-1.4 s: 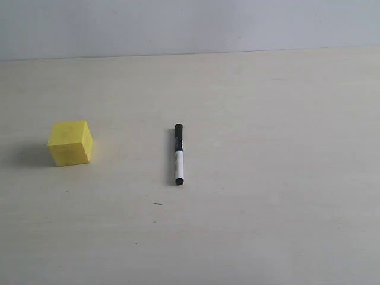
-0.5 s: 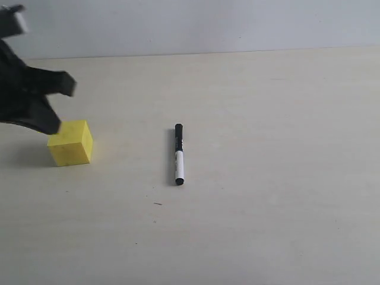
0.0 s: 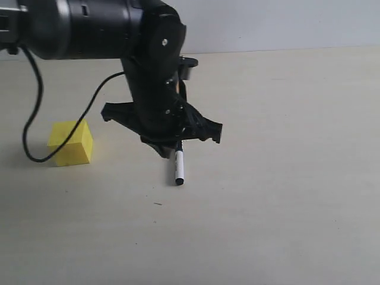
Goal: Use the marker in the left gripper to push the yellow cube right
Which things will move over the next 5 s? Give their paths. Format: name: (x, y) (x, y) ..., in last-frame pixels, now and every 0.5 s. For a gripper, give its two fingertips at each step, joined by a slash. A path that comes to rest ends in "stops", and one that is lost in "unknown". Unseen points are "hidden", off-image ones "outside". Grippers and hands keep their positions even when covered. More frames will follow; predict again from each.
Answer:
black and white marker: (179, 154) (179, 154) (179, 154) (179, 154) (178, 149) (152, 130) (84, 129) (16, 128) (6, 133) (8, 143) (10, 144)
robot's left gripper: (166, 153)/(167, 153) (170, 160)/(190, 163) (172, 161)/(191, 164) (173, 161)/(192, 162) (176, 165)/(189, 166) (138, 109)/(150, 113) outside outside outside outside outside

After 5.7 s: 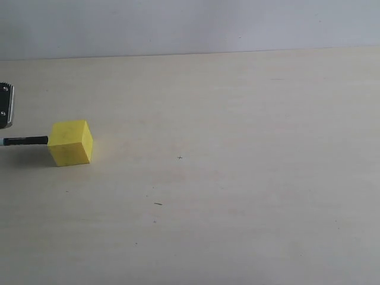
yellow cube: (71, 142) (71, 142) (99, 143) (128, 145) (156, 143) (172, 140) (182, 138) (187, 138) stops
black and white marker: (13, 141) (17, 145) (44, 147) (70, 151) (102, 153) (120, 143) (125, 141) (130, 147) (118, 149) (111, 135) (110, 123)
robot's left gripper: outside outside (27, 144)/(25, 154) (62, 147)/(60, 156) (93, 153)/(91, 163) (86, 150)/(85, 160) (107, 140)/(107, 150) (112, 150)/(111, 160) (100, 152)/(98, 162) (95, 126)/(95, 135) (95, 127)/(94, 136)

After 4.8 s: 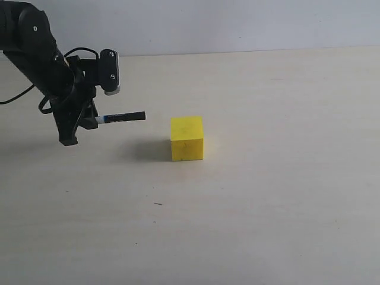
yellow cube: (187, 138) (187, 138) (187, 138) (209, 140) (222, 140) (227, 141) (255, 140) (273, 140) (282, 137) (291, 137) (293, 137)
black and white marker: (110, 119) (110, 129) (126, 134) (141, 136) (149, 135) (170, 144) (184, 141) (207, 150) (232, 135) (244, 148) (229, 144)
robot's left gripper: (94, 119)/(94, 128) (95, 128)/(94, 138) (113, 132)/(112, 142) (128, 135)/(127, 144) (156, 134)/(155, 144) (157, 144)/(156, 154) (171, 141)/(170, 150) (194, 147)/(194, 157) (212, 137)/(212, 147) (221, 147)/(222, 157) (208, 146)/(209, 156)

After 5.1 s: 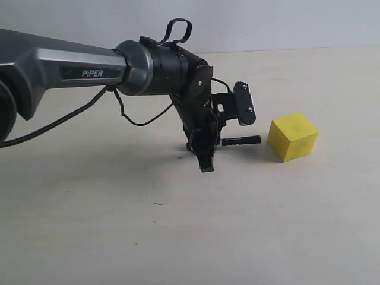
black and white marker: (225, 142) (236, 142) (223, 152) (168, 131) (142, 150) (158, 151) (174, 150) (174, 155) stops
robot's left gripper: (210, 143)/(211, 153) (223, 140)/(224, 149) (211, 148)/(211, 157) (159, 132)/(164, 141) (127, 160)/(138, 163) (151, 166)/(162, 166) (172, 164)/(182, 162) (172, 168)/(182, 166) (171, 168)/(182, 167) (162, 161)/(194, 159) (190, 122)/(191, 122)

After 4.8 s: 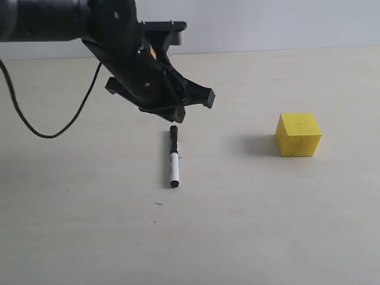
robot's left gripper: (176, 119)/(185, 121) (133, 95)/(133, 95) outside outside outside outside outside outside outside outside outside

